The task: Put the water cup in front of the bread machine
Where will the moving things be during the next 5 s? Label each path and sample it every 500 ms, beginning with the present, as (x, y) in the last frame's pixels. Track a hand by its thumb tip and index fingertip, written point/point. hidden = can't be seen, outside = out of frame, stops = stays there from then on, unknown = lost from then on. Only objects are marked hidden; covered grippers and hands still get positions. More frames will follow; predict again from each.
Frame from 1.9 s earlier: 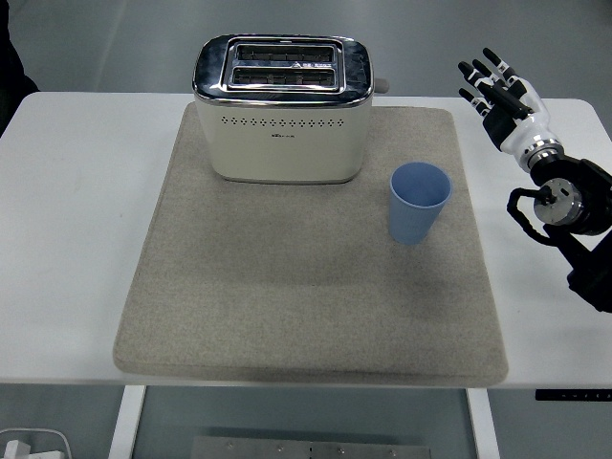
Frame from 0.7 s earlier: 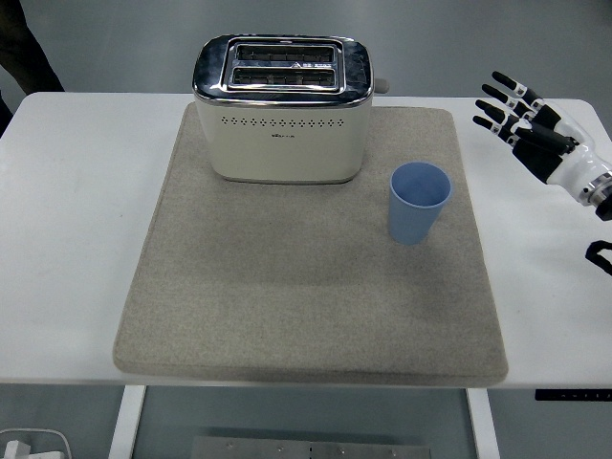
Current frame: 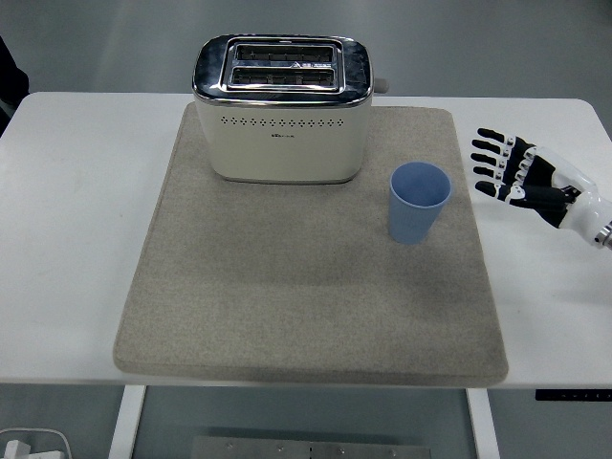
blue plastic cup: (419, 202) (419, 202) (419, 202) (419, 202) (417, 202) (414, 203) (408, 205) (403, 206) (383, 193) (326, 199) (287, 198)
right hand (black and white robot hand): (476, 186)/(478, 131) (463, 205)/(466, 147) (444, 215)/(448, 156) (430, 221)/(433, 162) (418, 219)/(422, 160) (410, 218)/(413, 160) (397, 217)/(400, 162) (388, 217)/(388, 164) (370, 200)/(367, 149) (311, 209)/(307, 154) (271, 208)/(267, 152)

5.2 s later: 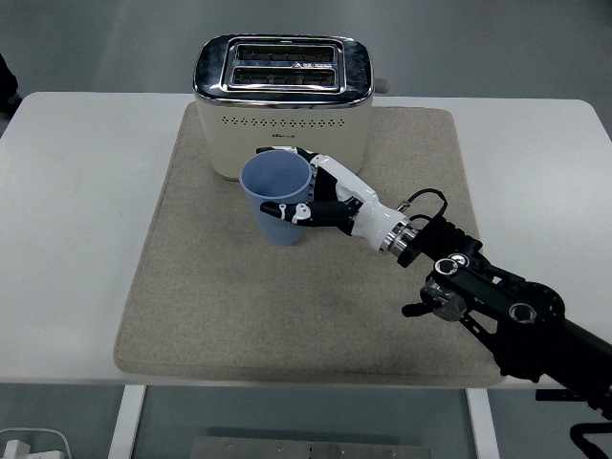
blue plastic cup: (276, 196) (267, 200) (273, 197) (278, 194) (280, 199) (281, 201) (283, 201) (288, 205) stops
right hand (black and white robot hand): (260, 207)/(256, 150) (248, 210)/(246, 157) (254, 206)/(254, 154) (257, 203)/(259, 151) (260, 207)/(262, 156) (261, 209)/(265, 156) (262, 208)/(272, 144) (263, 201)/(272, 137) (258, 195)/(268, 129) (260, 174)/(270, 109) (302, 154)/(312, 92)
hand (human hand) on the left: outside outside outside outside outside outside outside (64, 4)/(69, 11) (47, 25)/(53, 34) (82, 40)/(88, 48) (127, 68)/(131, 77)

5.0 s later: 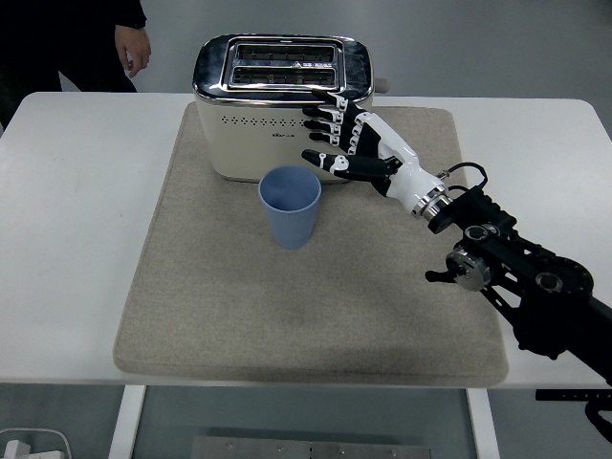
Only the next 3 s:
right hand (black and white robot hand): (302, 154)/(312, 92) (332, 144)/(343, 82) (349, 140)/(359, 76) (374, 134)/(384, 73) (418, 115)/(431, 60) (476, 80)/(478, 38) (485, 80)/(487, 50)
hand (human hand) on the left: (127, 68)/(131, 77) (90, 71)/(96, 79) (78, 60)/(84, 67) (75, 55)/(80, 62) (76, 59)/(80, 66) (69, 73)/(72, 80) (63, 83)/(68, 90)

